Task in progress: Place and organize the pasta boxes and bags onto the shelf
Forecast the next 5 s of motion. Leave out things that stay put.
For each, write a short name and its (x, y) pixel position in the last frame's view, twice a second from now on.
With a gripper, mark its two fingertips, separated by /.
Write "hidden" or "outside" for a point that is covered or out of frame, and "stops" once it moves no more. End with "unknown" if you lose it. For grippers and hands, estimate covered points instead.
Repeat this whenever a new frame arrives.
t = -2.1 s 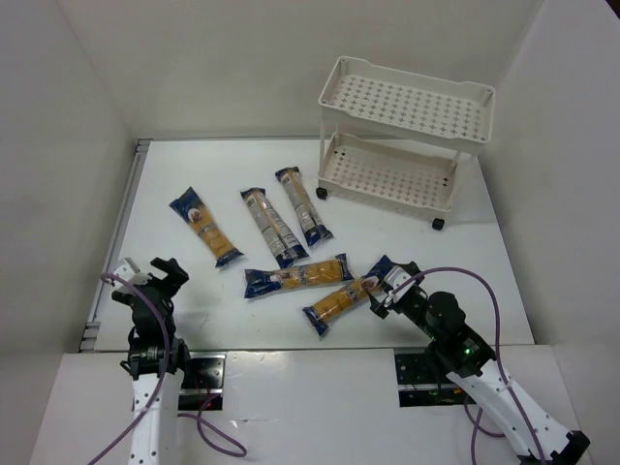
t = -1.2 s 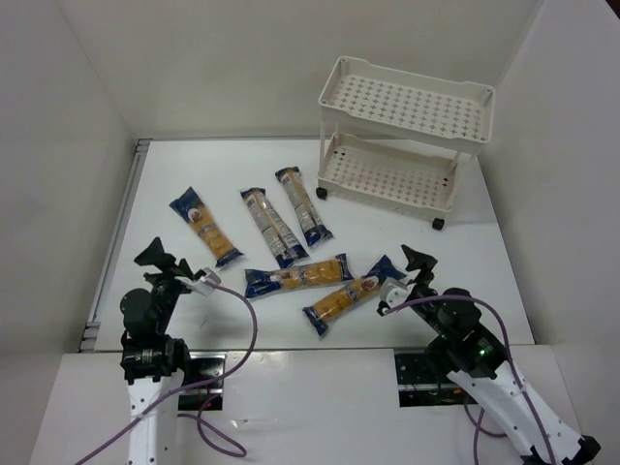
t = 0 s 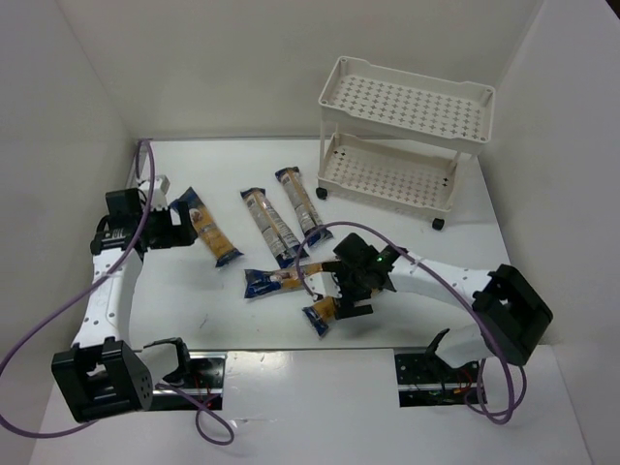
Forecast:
yellow and blue spaghetti bag: (351, 295) (346, 290) (341, 282) (348, 242) (379, 143) (407, 61) (401, 86) (399, 93) stops
robot's left gripper: (164, 237)/(196, 234) (160, 235)/(192, 232) (159, 231)/(191, 229) (157, 228)/(190, 226) (154, 229)/(187, 226) (157, 229)/(189, 226) (160, 217)/(191, 213) (166, 221)/(194, 212) (178, 217)/(202, 201) (184, 239)/(211, 224) (202, 235)/(216, 228)
robot's right gripper: (351, 311)/(342, 280) (338, 299)/(336, 293) (329, 289)/(328, 278) (332, 265)/(334, 252) (349, 149)/(360, 137) (411, 36)/(426, 27) (393, 78)/(401, 68) (392, 78)/(416, 56) (389, 54)/(428, 37) (392, 35)/(438, 25) (385, 49)/(426, 38)

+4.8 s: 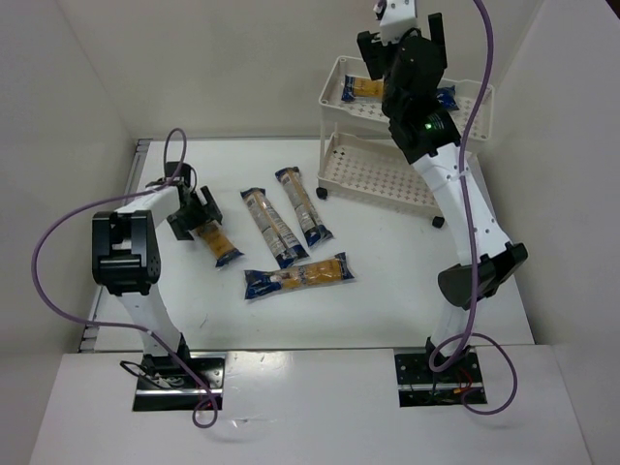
yellow and blue spaghetti bag: (206, 228) (205, 221) (196, 162) (259, 24) (334, 58) (395, 87) (396, 89) (401, 97) (399, 108) stops
robot's left gripper: (195, 238)/(220, 224) (203, 226)/(213, 223) (188, 166)/(199, 171) (255, 13)/(265, 26) (391, 65)/(394, 77) (390, 76)/(391, 88) (389, 78)/(391, 94) (381, 62)/(392, 95) (364, 38)/(386, 71) (172, 21)/(224, 31) (148, 213)/(184, 210)
robot's right gripper: (386, 45)/(430, 34) (391, 52)/(417, 45) (412, 56)/(437, 50) (524, 68)/(555, 72) (553, 106)/(587, 116) (540, 112)/(577, 121) (530, 115)/(567, 122) (518, 118)/(556, 124) (498, 122)/(542, 126) (379, 135)/(412, 110) (306, 281)/(307, 251)

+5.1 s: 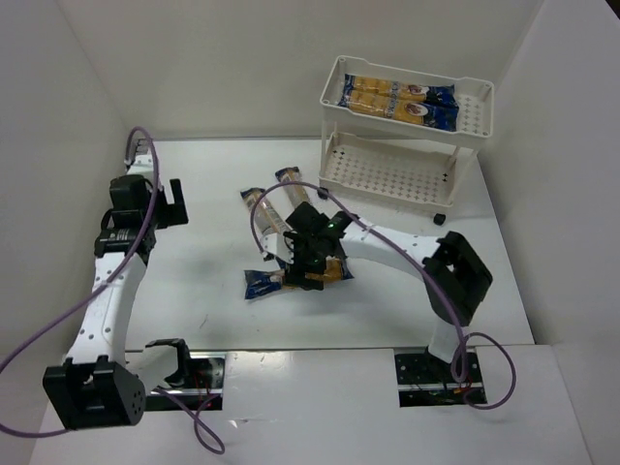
yellow and blue spaghetti bag: (298, 276) (296, 276) (304, 234) (364, 120) (421, 52) (406, 67) (400, 74) stops
robot's left gripper: (146, 211)/(182, 207) (140, 213)/(176, 206) (146, 207)/(180, 200) (144, 178)/(178, 172) (145, 175)/(179, 169) (147, 173)/(181, 168) (147, 173)/(181, 167) (145, 186)/(179, 179) (138, 203)/(171, 193) (143, 204)/(175, 193) (146, 206)/(177, 195)
robot's right gripper: (305, 289)/(305, 260) (297, 282)/(297, 276) (303, 258)/(304, 246) (350, 97)/(358, 82) (409, 63)/(416, 50) (398, 79)/(408, 57) (400, 42)/(428, 16) (253, 183)/(271, 161) (251, 232)/(269, 212) (260, 232)/(279, 214) (262, 226)/(265, 224)

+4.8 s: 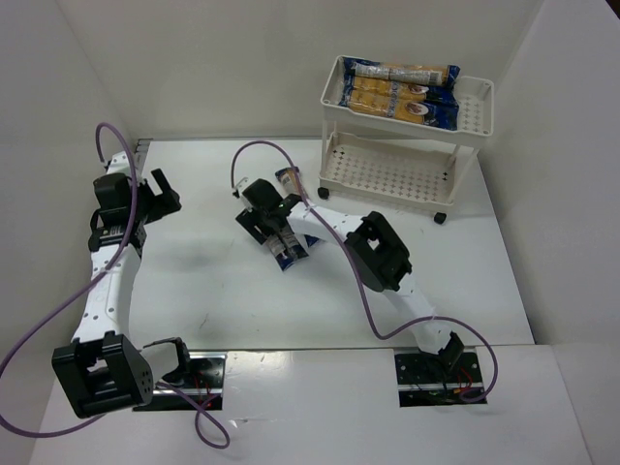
white-labelled spaghetti bag: (274, 228) (273, 236) (312, 230) (393, 186) (383, 170) (379, 174) stops
white-labelled spaghetti bag: (304, 206) (304, 206) (304, 206) (304, 206) (304, 206) (304, 206) (304, 206) (304, 206) (304, 206) (301, 204) (312, 226)
robot's right gripper: (259, 236)/(275, 220) (263, 233)/(266, 228) (303, 232)/(305, 225) (390, 189)/(392, 182) (377, 170)/(378, 160) (380, 160)/(385, 140) (288, 197)/(301, 173) (279, 209)/(296, 193) (287, 211)/(306, 197) (297, 205)/(302, 201) (303, 232)/(308, 224)

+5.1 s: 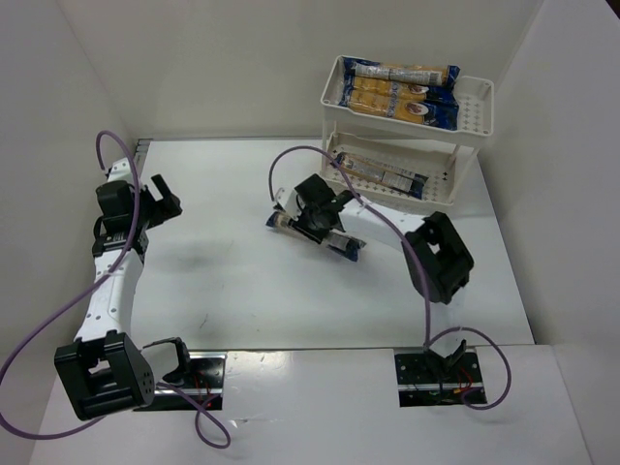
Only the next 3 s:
white-labelled spaghetti bag: (316, 234) (373, 194) (392, 173) (390, 160) stops
robot's left gripper: (147, 211)/(177, 199) (147, 211)/(178, 199) (148, 210)/(178, 198) (148, 210)/(178, 198) (148, 211)/(178, 200) (150, 221)/(180, 211) (150, 228)/(180, 217)
robot's right gripper: (311, 237)/(316, 228) (364, 205)/(367, 194) (389, 180)/(391, 170) (386, 153)/(392, 132) (353, 197)/(363, 169) (455, 176)/(499, 171) (490, 213)/(533, 223)

